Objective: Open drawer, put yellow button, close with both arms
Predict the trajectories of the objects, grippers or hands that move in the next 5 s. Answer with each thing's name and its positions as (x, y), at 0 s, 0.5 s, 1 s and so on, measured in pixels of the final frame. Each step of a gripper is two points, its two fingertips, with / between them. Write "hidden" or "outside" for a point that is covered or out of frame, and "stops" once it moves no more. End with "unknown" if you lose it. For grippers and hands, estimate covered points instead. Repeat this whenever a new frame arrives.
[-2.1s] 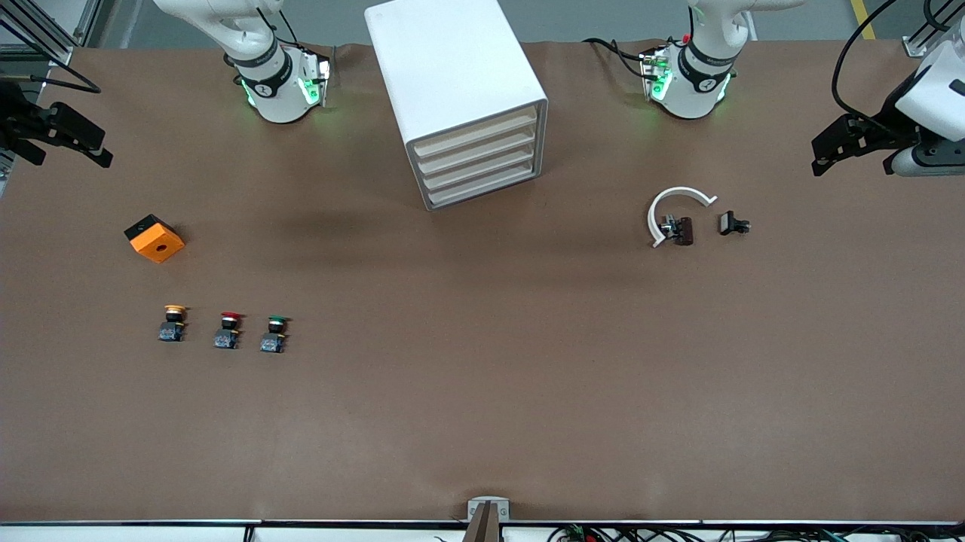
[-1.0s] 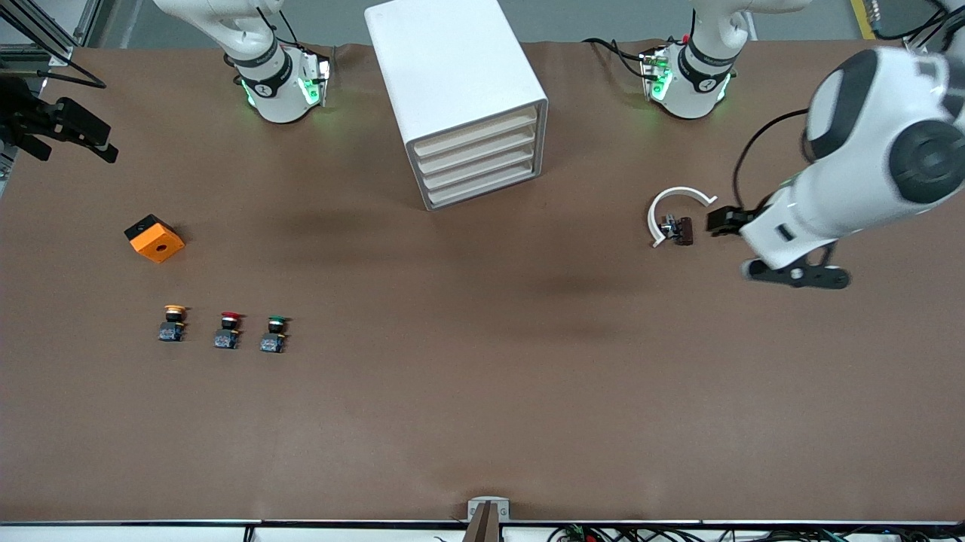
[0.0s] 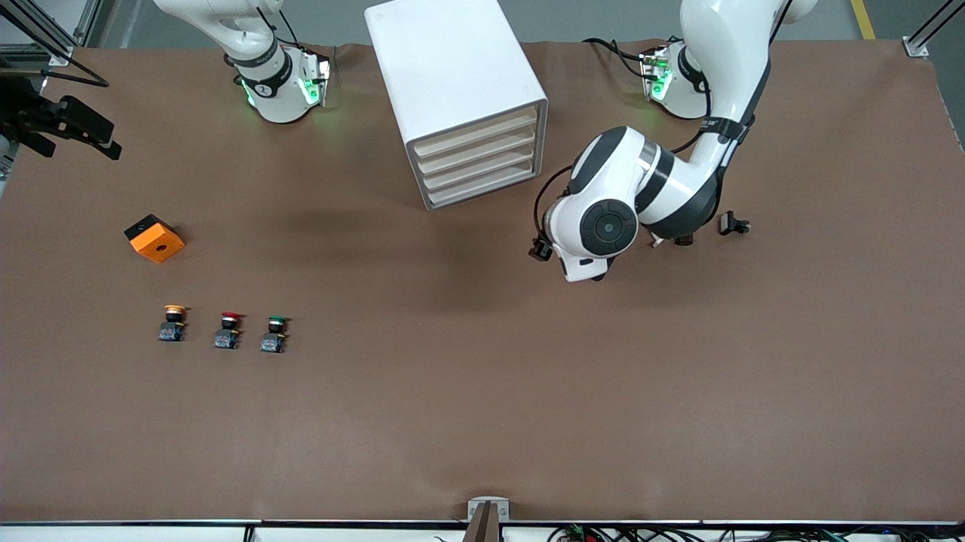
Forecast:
white drawer: (460, 77) (460, 77) (460, 77) (460, 77) (460, 77) (460, 77) (460, 77) (477, 130) (485, 152) stops
robot's left gripper: (537, 240)/(559, 201) (512, 216)/(508, 174) (484, 191)/(475, 153) (482, 170)/(476, 141) (472, 158)/(468, 139) (466, 147)/(464, 135) (466, 144)/(465, 139) (483, 188)/(482, 183) (489, 216)/(486, 209) (501, 255)/(492, 217) (575, 320)/(572, 271)
robot's right gripper: (55, 152)/(117, 154) (56, 151)/(117, 154) (56, 151)/(117, 154) (56, 152)/(117, 154) (56, 152)/(117, 154) (56, 152)/(117, 154) (55, 152)/(117, 154) (54, 150)/(115, 152) (99, 198)/(153, 201) (112, 262)/(164, 265) (115, 314)/(160, 312)

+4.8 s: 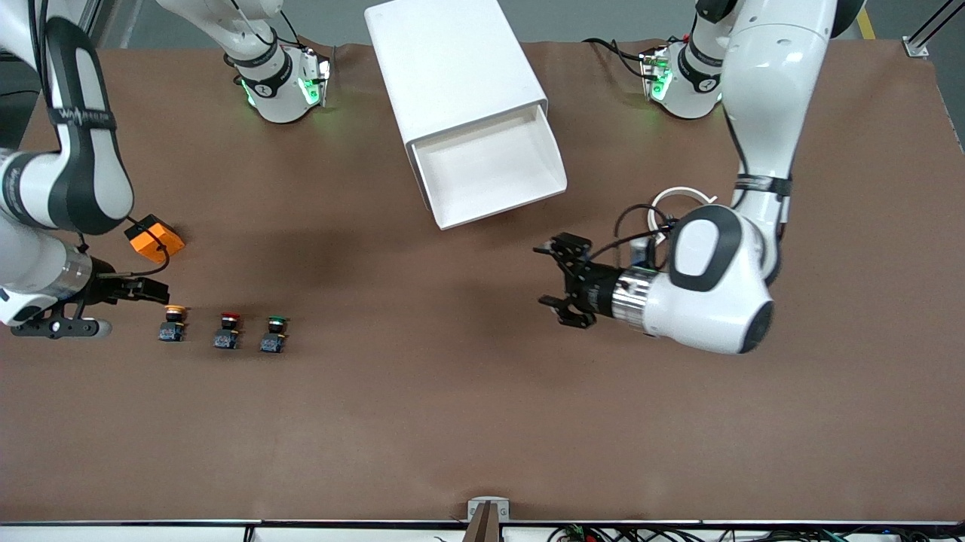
yellow push button: (173, 322) (173, 322) (173, 322) (180, 317) (224, 277) (269, 237) (316, 199) (382, 182) (447, 164) (505, 150) (502, 157)
robot's left gripper: (541, 297)/(535, 251) (636, 340)/(640, 289) (703, 352)/(726, 309) (778, 335)/(824, 304) (861, 263)/(925, 249) (843, 206)/(906, 197) (821, 187)/(883, 180) (801, 185)/(864, 180) (809, 185)/(874, 178) (805, 183)/(870, 177) (799, 182)/(864, 176)
robot's right gripper: (116, 300)/(164, 300) (125, 328)/(167, 326) (147, 332)/(187, 329) (160, 331)/(184, 329) (159, 327)/(177, 326) (198, 276)/(217, 280) (317, 196)/(337, 204) (449, 131)/(469, 138) (498, 137)/(517, 144) (496, 149)/(514, 156) (491, 157)/(509, 164)

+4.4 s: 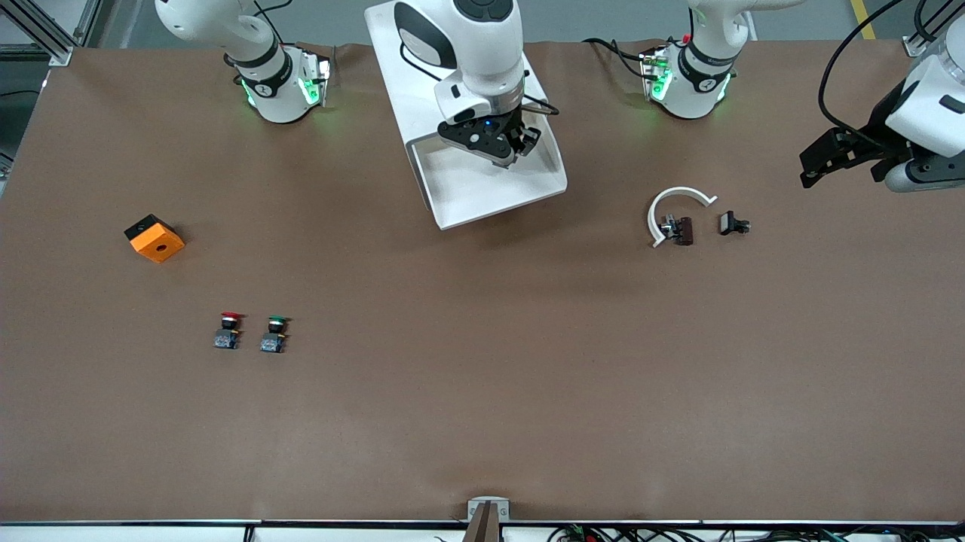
white drawer: (485, 154) (485, 154) (485, 154) (485, 154) (485, 154) (485, 154) (485, 154) (485, 154) (485, 154) (483, 147) (477, 129)
robot's left gripper: (805, 183)/(871, 177) (800, 182)/(865, 176) (789, 180)/(855, 175) (789, 180)/(854, 176) (764, 196)/(827, 195) (717, 221)/(776, 221) (649, 244)/(701, 246) (603, 244)/(650, 243) (561, 240)/(606, 242) (526, 223)/(569, 223) (509, 188)/(551, 187)
robot's right gripper: (496, 149)/(515, 155) (491, 156)/(509, 163) (483, 158)/(513, 170) (457, 177)/(502, 193) (329, 257)/(378, 268) (182, 285)/(234, 292) (136, 287)/(186, 299) (123, 290)/(177, 297) (109, 290)/(163, 296) (87, 278)/(142, 286) (51, 243)/(108, 251)

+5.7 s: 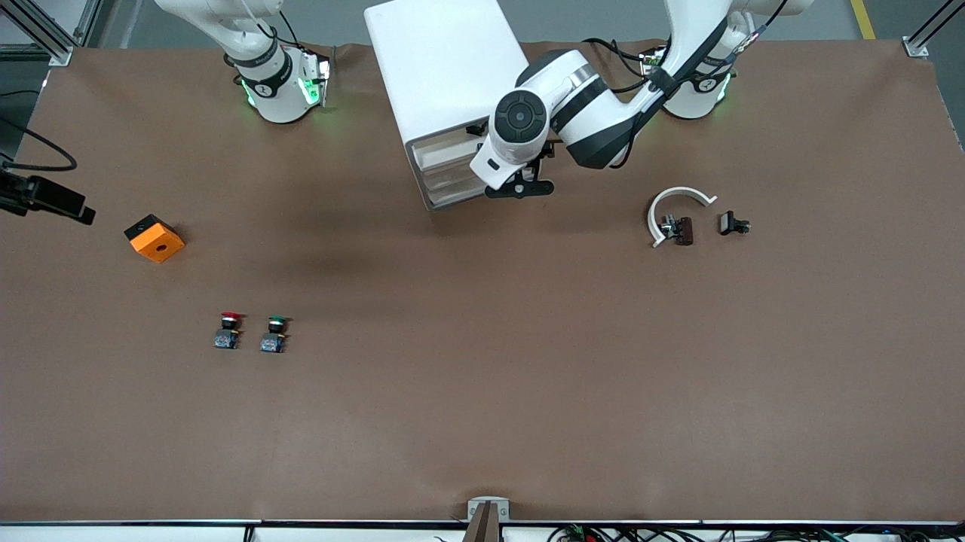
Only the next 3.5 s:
robot's left gripper: (493, 158)/(534, 155) (513, 199)/(556, 191) (599, 267)/(646, 252) (693, 267)/(749, 253) (759, 248)/(822, 239) (789, 227)/(853, 220) (793, 192)/(854, 185) (792, 167)/(853, 162)
robot's right gripper: (28, 209)/(89, 217) (30, 196)/(91, 204) (35, 195)/(96, 202) (45, 184)/(104, 191) (50, 175)/(108, 184) (51, 165)/(107, 174) stops

